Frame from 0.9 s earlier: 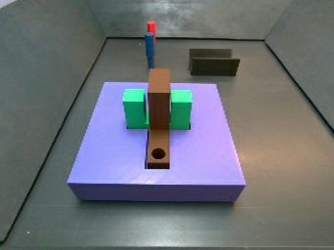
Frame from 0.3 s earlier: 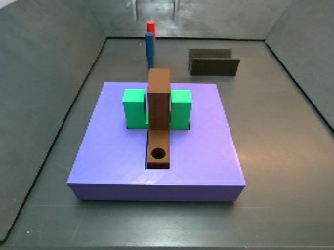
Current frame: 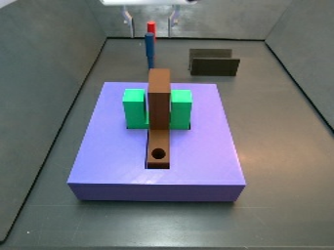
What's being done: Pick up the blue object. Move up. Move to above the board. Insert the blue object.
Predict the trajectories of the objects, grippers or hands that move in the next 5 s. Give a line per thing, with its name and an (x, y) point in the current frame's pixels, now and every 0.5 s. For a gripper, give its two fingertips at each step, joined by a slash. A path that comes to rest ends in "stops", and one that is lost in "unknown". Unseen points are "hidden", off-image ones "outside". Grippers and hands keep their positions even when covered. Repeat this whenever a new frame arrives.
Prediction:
blue hexagonal peg: (150, 51) (150, 51) (152, 51) (151, 51) (151, 51) (149, 41) (148, 8) hidden hidden hidden (155, 14)
gripper: (168, 34)/(134, 34) (167, 42)/(134, 42) (159, 41)/(144, 41) (158, 42)/(143, 42) (158, 42)/(143, 42) (156, 30)/(141, 30) outside outside outside outside outside

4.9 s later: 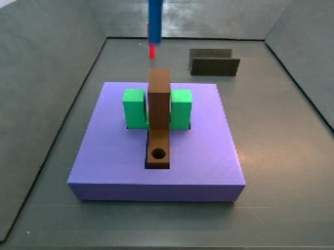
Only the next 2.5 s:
blue hexagonal peg: (156, 4) (152, 55) (152, 105) (158, 120) (153, 124) (156, 136)
gripper: outside (172, 37)/(129, 38) (168, 93)/(132, 93) (173, 109)/(140, 109) (167, 113)/(135, 113) (167, 126)/(136, 126)

